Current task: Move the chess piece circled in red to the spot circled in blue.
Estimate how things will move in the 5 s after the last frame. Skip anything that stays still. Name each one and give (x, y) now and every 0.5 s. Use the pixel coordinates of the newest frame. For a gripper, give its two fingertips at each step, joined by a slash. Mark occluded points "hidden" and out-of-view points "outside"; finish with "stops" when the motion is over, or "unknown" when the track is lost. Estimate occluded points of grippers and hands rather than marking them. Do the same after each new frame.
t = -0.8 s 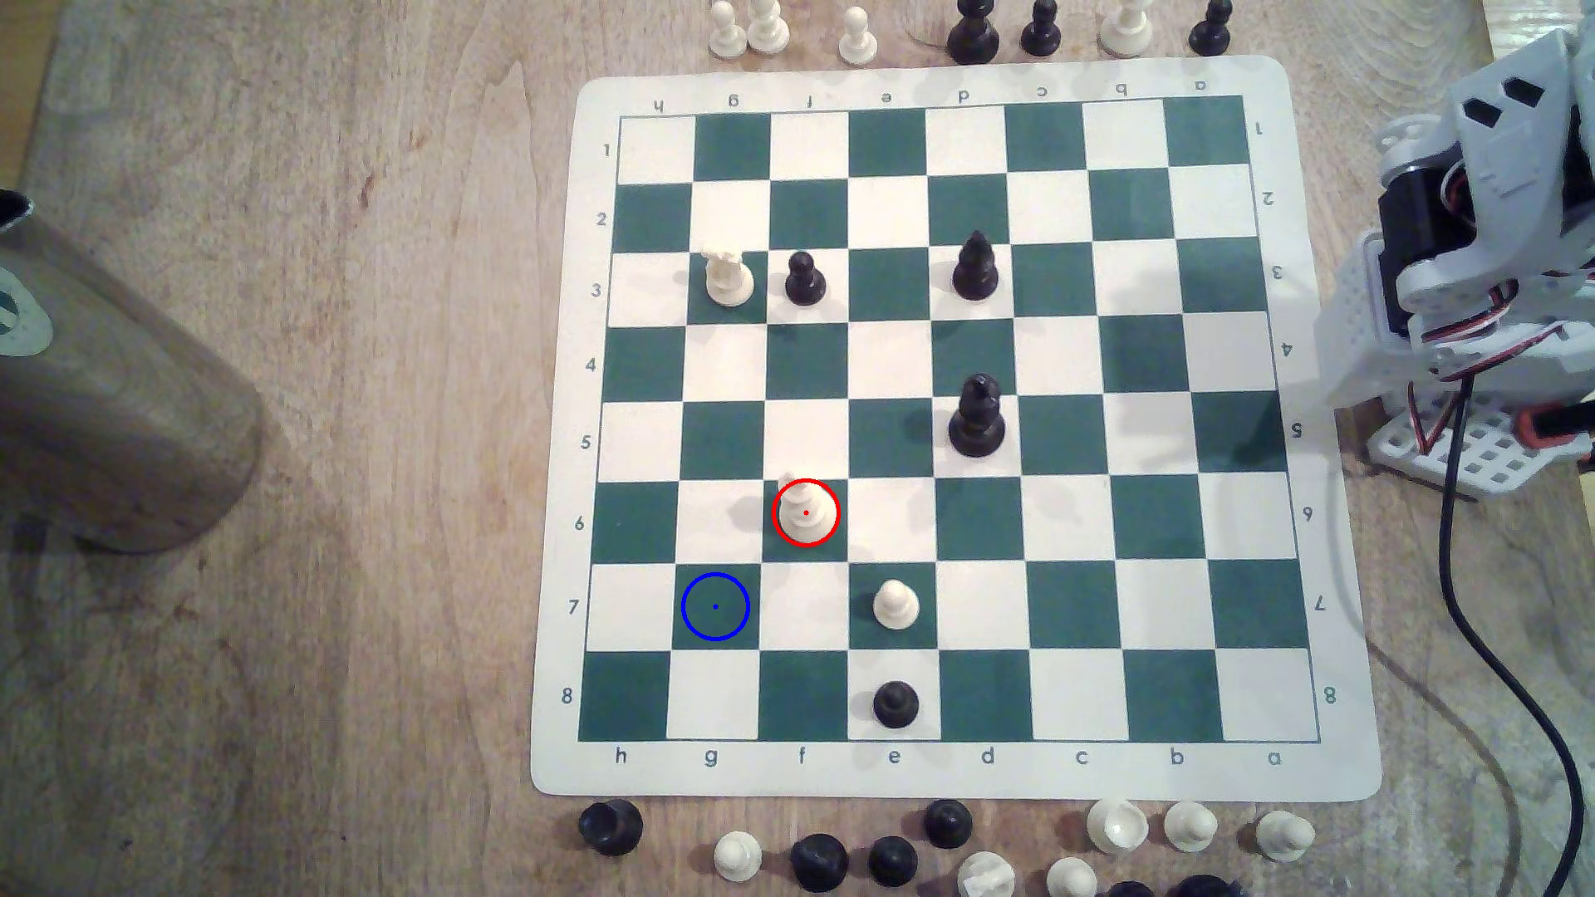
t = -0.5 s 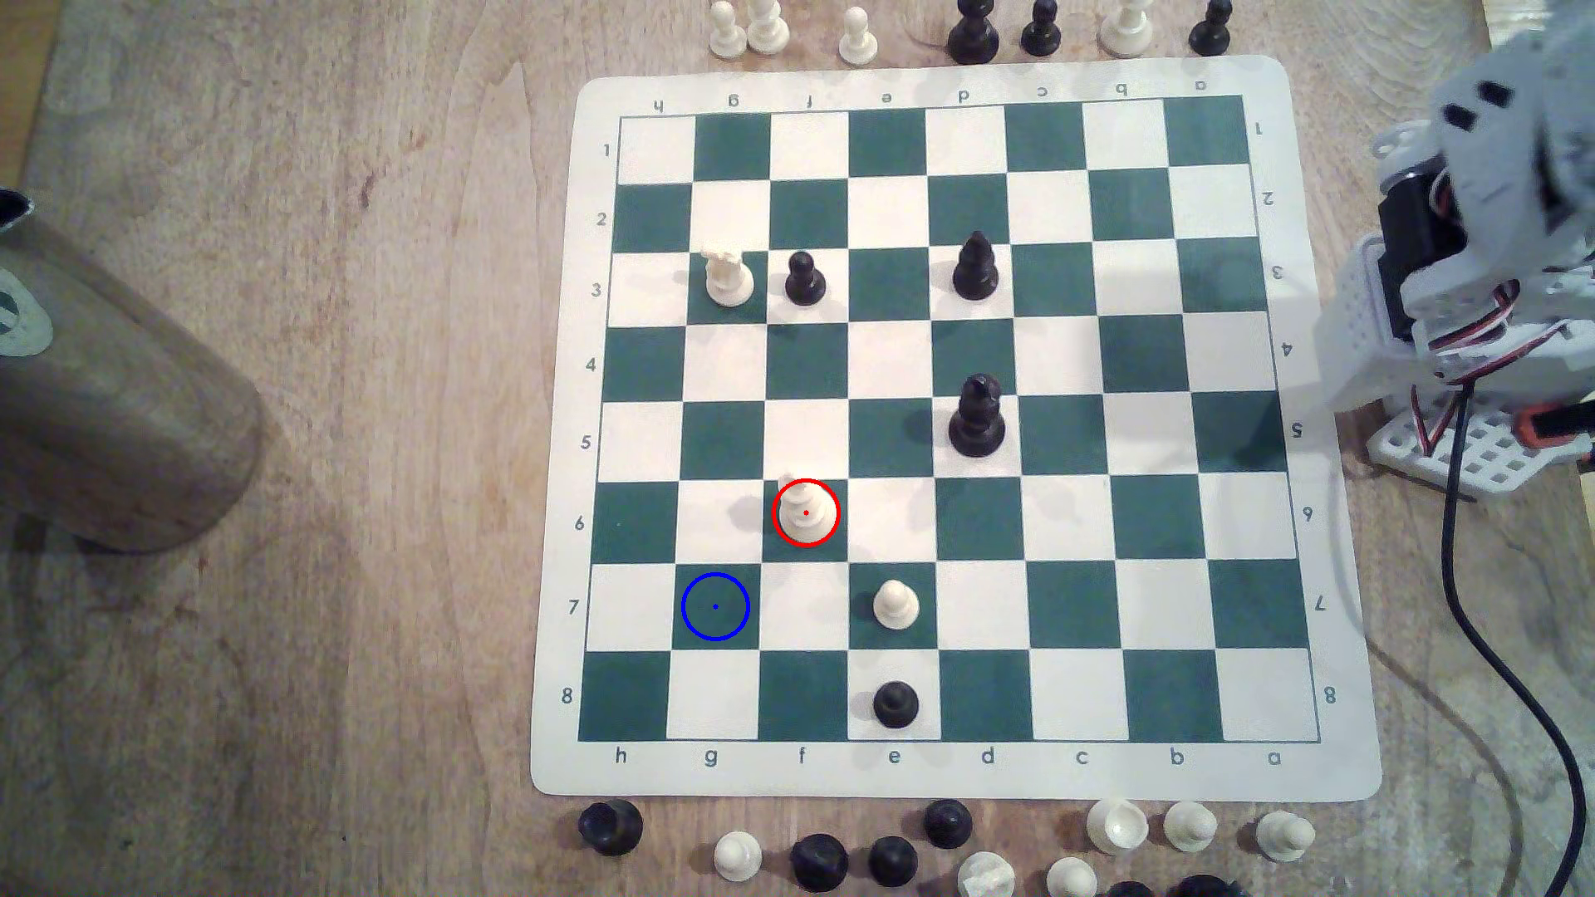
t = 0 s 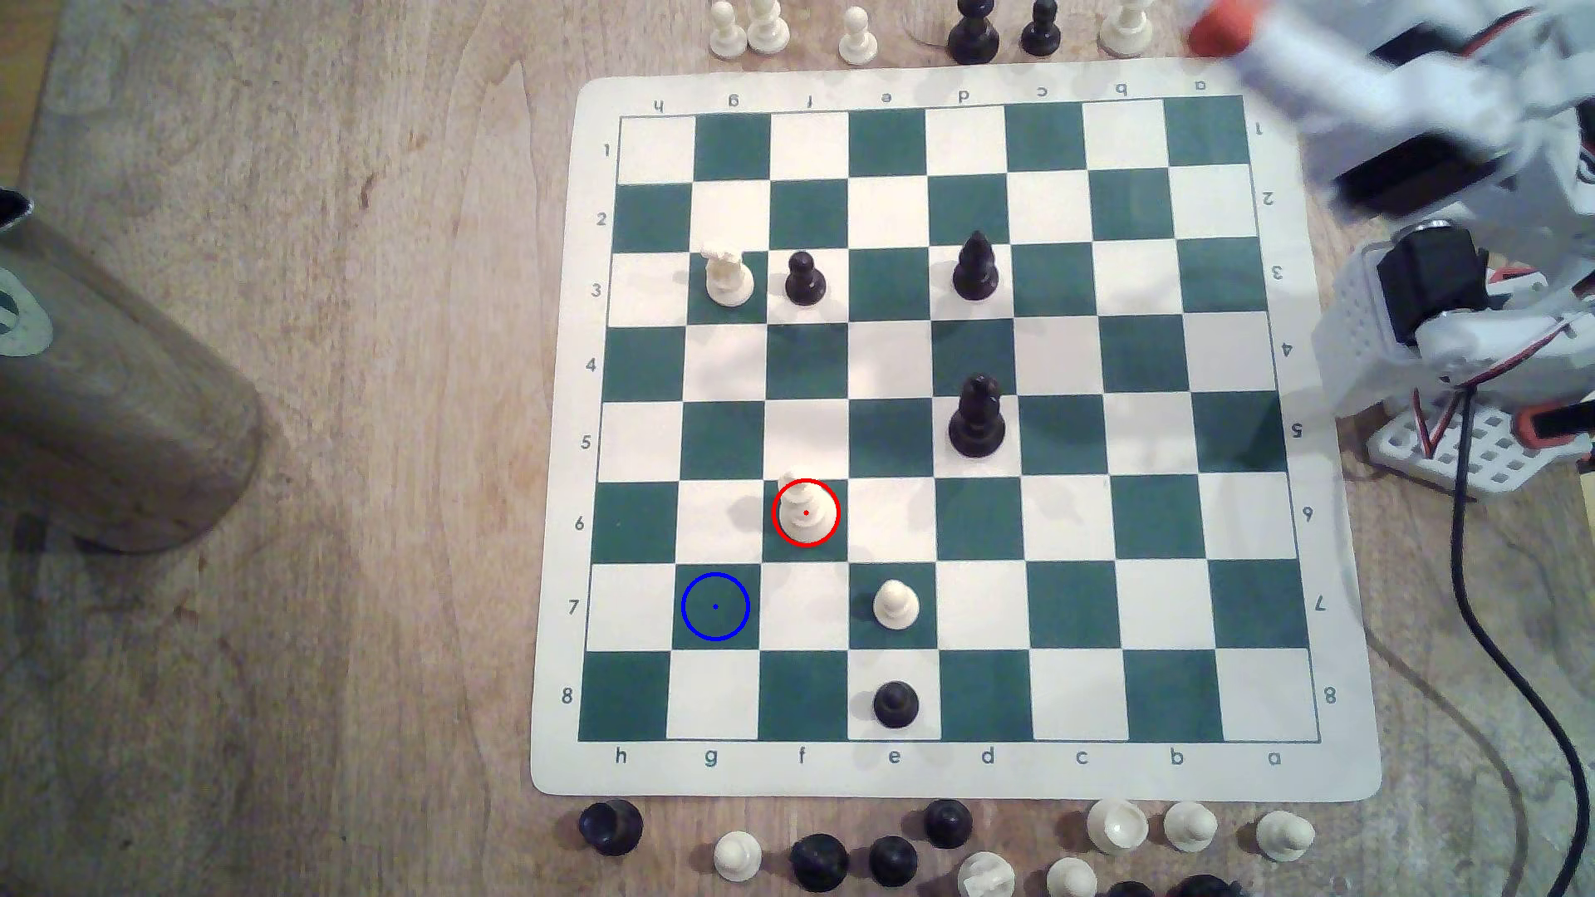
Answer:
white chess king: (802, 506) (802, 506) (802, 506) (802, 506) (802, 506) (802, 506) (803, 505) (804, 504) (805, 503) (758, 549) (710, 596)
gripper: outside (1017, 256)/(1017, 259) (1009, 358)/(1019, 390) (854, 445)/(858, 480) (842, 470)/(848, 518) (801, 471)/(804, 517) (778, 478)/(781, 515) (782, 487)/(783, 507) (793, 488)/(796, 510) (721, 546)/(725, 570) (694, 590)/(697, 613)

